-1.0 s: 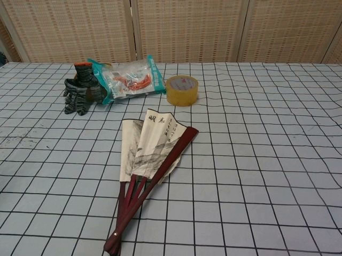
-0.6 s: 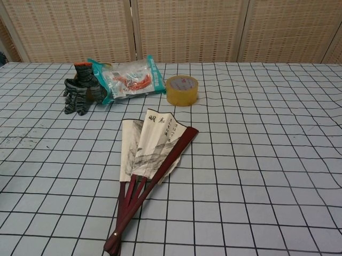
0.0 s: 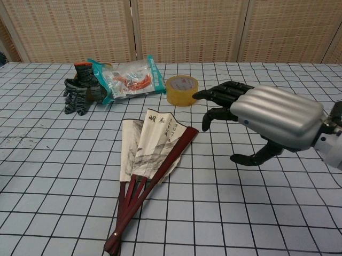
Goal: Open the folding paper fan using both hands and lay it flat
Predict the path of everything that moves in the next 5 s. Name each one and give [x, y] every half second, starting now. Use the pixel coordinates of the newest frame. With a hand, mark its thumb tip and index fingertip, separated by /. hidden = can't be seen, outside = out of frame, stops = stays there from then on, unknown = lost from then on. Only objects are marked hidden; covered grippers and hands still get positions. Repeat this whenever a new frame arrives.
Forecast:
folding paper fan with dark red ribs: [149, 163] [149, 163] [146, 165] [141, 163] [106, 133] [63, 96] [47, 90] [49, 95] [65, 94] [79, 85] [97, 76]
left robot hand: outside outside outside outside outside [22, 157]/[28, 138] [38, 143]/[48, 133] [57, 130]/[34, 132] [61, 125]/[31, 132] [63, 131]/[29, 137] [53, 131]/[24, 133]
right robot hand: [231, 158]/[205, 131] [189, 173]/[167, 151] [168, 174]/[158, 166] [156, 154]/[151, 151] [141, 108]/[137, 105] [105, 74]/[104, 62] [90, 68]/[91, 56] [87, 67]/[89, 55] [100, 57]/[102, 44] [127, 42]/[129, 28] [162, 38]/[159, 25]

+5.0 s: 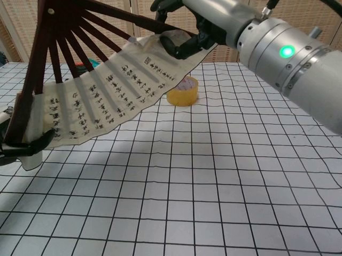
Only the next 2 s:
folding paper fan with dark red ribs: [97, 76] [133, 89] [150, 105] [170, 144] [195, 165]
left robot hand: [53, 131]/[24, 133] [47, 138]/[21, 137] [40, 143]/[29, 129] [22, 169]/[30, 140] [16, 180]/[23, 152]
right robot hand: [162, 38]/[159, 25] [217, 42]/[212, 29] [245, 75]/[238, 64] [293, 130]/[280, 122] [332, 181]/[316, 156]

